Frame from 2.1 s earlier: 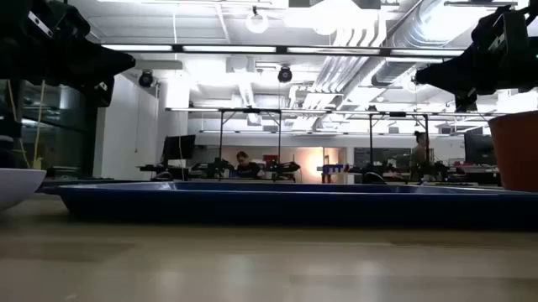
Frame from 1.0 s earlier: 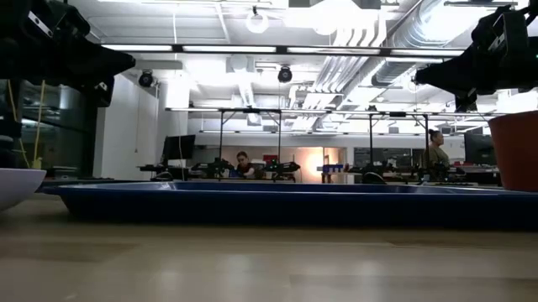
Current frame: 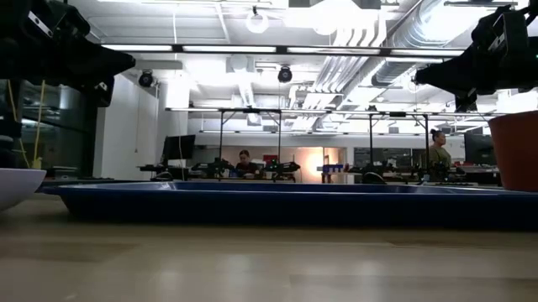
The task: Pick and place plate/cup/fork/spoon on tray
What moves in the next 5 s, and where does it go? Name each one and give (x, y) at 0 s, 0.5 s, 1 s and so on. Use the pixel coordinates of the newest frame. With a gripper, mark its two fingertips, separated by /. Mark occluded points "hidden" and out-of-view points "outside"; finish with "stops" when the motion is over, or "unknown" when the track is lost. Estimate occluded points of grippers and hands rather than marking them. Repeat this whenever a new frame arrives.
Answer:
lavender plate: (7, 190) (7, 190) (7, 190) (7, 190) (7, 190) (7, 190) (7, 190) (7, 190) (7, 190) (8, 190) (100, 177)
robot's left gripper: (132, 61)/(132, 61) (132, 61)/(132, 61) (132, 61)/(132, 61) (132, 61)/(132, 61) (133, 61)/(133, 60) (134, 52)/(134, 52) (138, 40)/(130, 32) (76, 123)/(38, 109) (34, 198)/outside (7, 200)/outside (45, 67)/(45, 67)

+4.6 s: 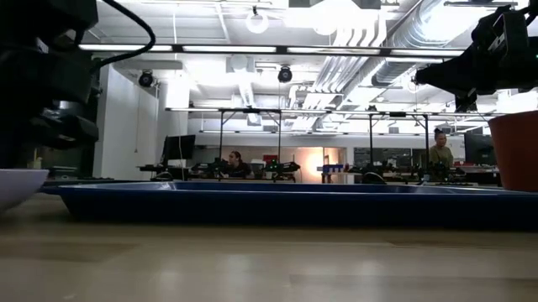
lavender plate: (8, 190) (123, 174) (237, 158) (285, 159) (289, 172) (292, 182) stops
robot's left gripper: outside (90, 21)/(90, 21) (263, 85)/(263, 85) (271, 153)/(271, 153) (264, 173)/(264, 173) (263, 173)/(267, 172) (283, 73)/(287, 66) outside (205, 4)/outside (205, 3)/outside (205, 8)/outside
robot's right gripper: (416, 77)/(416, 77) (416, 77)/(416, 77) (416, 77)/(416, 77) (416, 77)/(416, 77) (416, 77)/(416, 77) (416, 77)/(416, 77) (416, 77)/(416, 77) (416, 77)/(416, 77) (416, 74)/(416, 74) (411, 22)/(410, 28) (490, 97)/(496, 108)

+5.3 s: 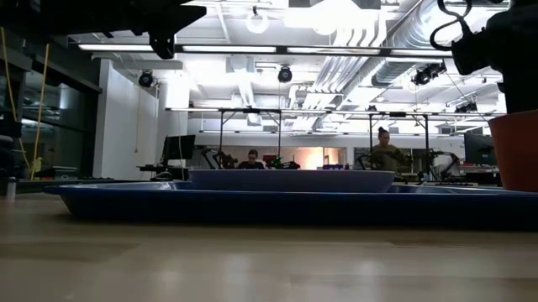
orange cup: (528, 154) (528, 154) (528, 154) (531, 107) (433, 112) (415, 129) (396, 147) (382, 160) stops
robot's right gripper: (510, 115)/(515, 125) (524, 126)/(528, 133) (536, 143)/(536, 146) outside (436, 101)/(436, 101) (403, 131)/(403, 131) (399, 144)/(399, 144) (391, 145)/(391, 145) (391, 150)/(391, 150) (389, 151)/(396, 151) (382, 118)/(388, 119)

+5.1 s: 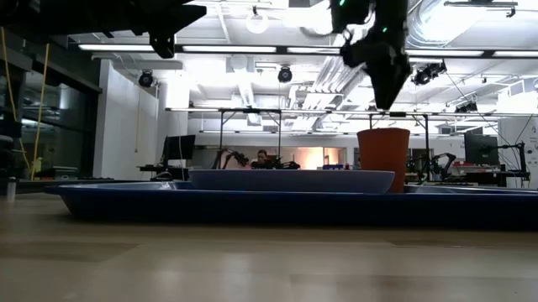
robot's left gripper: (205, 7)/outside (211, 32)/(208, 22) (215, 41)/(214, 33) (218, 46)/(217, 38) (263, 134)/(267, 134) (271, 171)/(277, 170) (228, 174)/(230, 177) (230, 162)/(229, 163) (228, 181)/(226, 183) (229, 189)/(226, 192) (215, 189)/(215, 189)
robot's right gripper: (381, 108)/(387, 109) (367, 51)/(370, 61) (365, 26)/(363, 38) (365, 22)/(363, 35) (365, 23)/(363, 36) (365, 23)/(363, 36) (365, 26)/(363, 40) stops

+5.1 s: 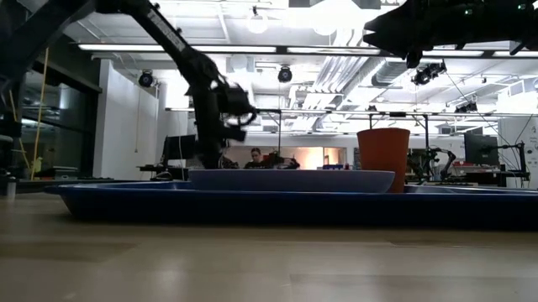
pink plastic utensil: hidden hidden hidden hidden hidden hidden hidden (203, 145) (182, 159) (161, 174) hidden
robot's left gripper: (216, 181)/(216, 181) (233, 114)/(233, 114) (226, 124)/(227, 125) (199, 181)/(207, 182) (204, 182)/(213, 183) (200, 192)/(209, 193) (211, 182)/(211, 182) (231, 120)/(231, 120) (194, 96)/(194, 96) (174, 157)/(174, 157) (183, 187)/(183, 187)
robot's right gripper: (364, 27)/(364, 38) (364, 27)/(364, 38) (364, 26)/(364, 39) (364, 28)/(364, 40) (364, 27)/(364, 40) (364, 28)/(364, 40) (364, 28)/(364, 40) (364, 29)/(364, 41) (364, 29)/(364, 41) (363, 36)/(364, 51) (363, 39)/(364, 54)

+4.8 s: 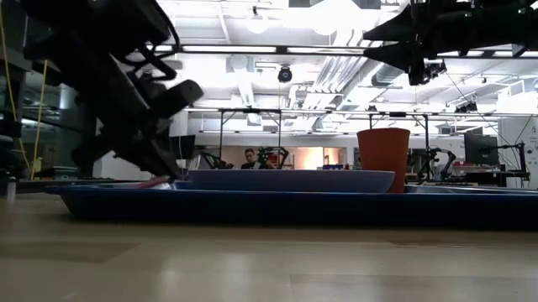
robot's left gripper: (178, 178)/(178, 178) (181, 190)/(181, 190) (178, 193)/(184, 191) (182, 187)/(191, 185) (174, 155)/(175, 154) (148, 192)/(148, 192) (149, 186)/(149, 186) (127, 189)/(127, 189) (133, 188)/(133, 188) (128, 191)/(128, 191) (135, 199)/(135, 199)

